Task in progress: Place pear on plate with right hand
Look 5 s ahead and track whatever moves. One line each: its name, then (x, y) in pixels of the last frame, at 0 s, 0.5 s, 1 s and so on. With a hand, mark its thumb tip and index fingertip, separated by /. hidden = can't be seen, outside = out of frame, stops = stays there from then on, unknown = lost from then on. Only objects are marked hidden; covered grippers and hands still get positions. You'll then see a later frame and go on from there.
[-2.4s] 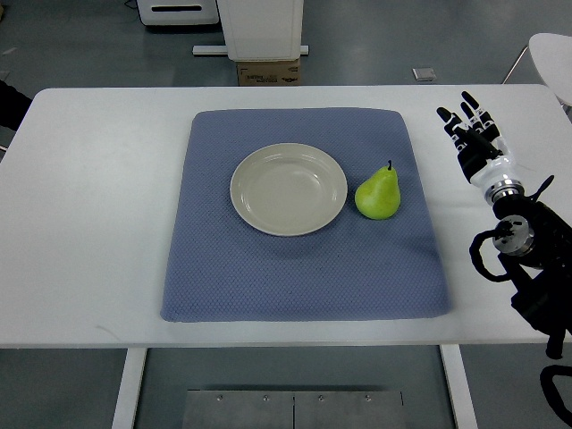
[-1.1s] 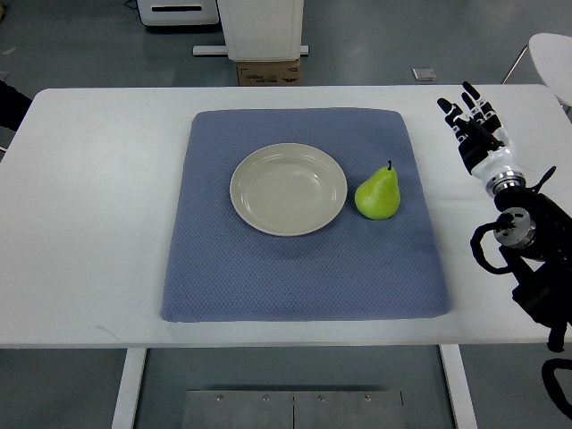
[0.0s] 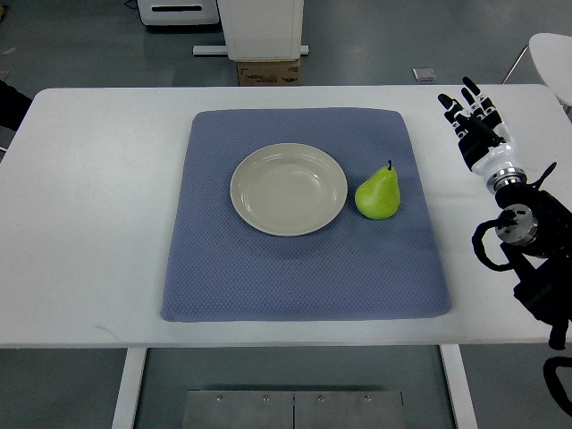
green pear: (378, 194) (378, 194) (378, 194) (378, 194) (378, 194) (378, 194) (378, 193) (377, 180) (369, 132) (329, 115) (303, 139)
black and white robot hand: (458, 116)/(440, 97) (431, 132)/(424, 100) (404, 147)/(409, 103) (380, 163)/(394, 109) (371, 181)/(383, 127) (361, 200)/(372, 145) (355, 206)/(365, 155) (351, 187)/(361, 146) (345, 141)/(353, 97) (304, 125)/(310, 76) (278, 154)/(282, 104)

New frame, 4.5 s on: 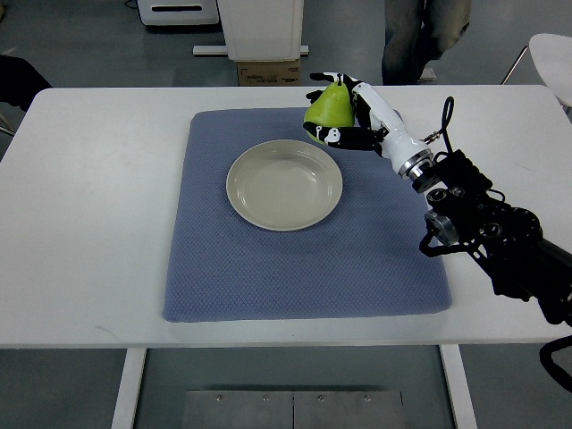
green pear: (329, 114) (303, 139) (307, 167) (310, 174) (312, 175) (316, 188) (317, 189) (317, 189) (322, 184) (320, 185) (318, 187)
black and white robot hand: (304, 125)/(310, 76) (278, 153)/(282, 103) (281, 181)/(283, 133) (285, 187)/(288, 140) (286, 188)/(289, 140) (287, 196)/(290, 138) (287, 191)/(290, 131) (296, 187)/(301, 128) (331, 179)/(339, 121) (368, 158)/(387, 106) (405, 137)/(434, 96)

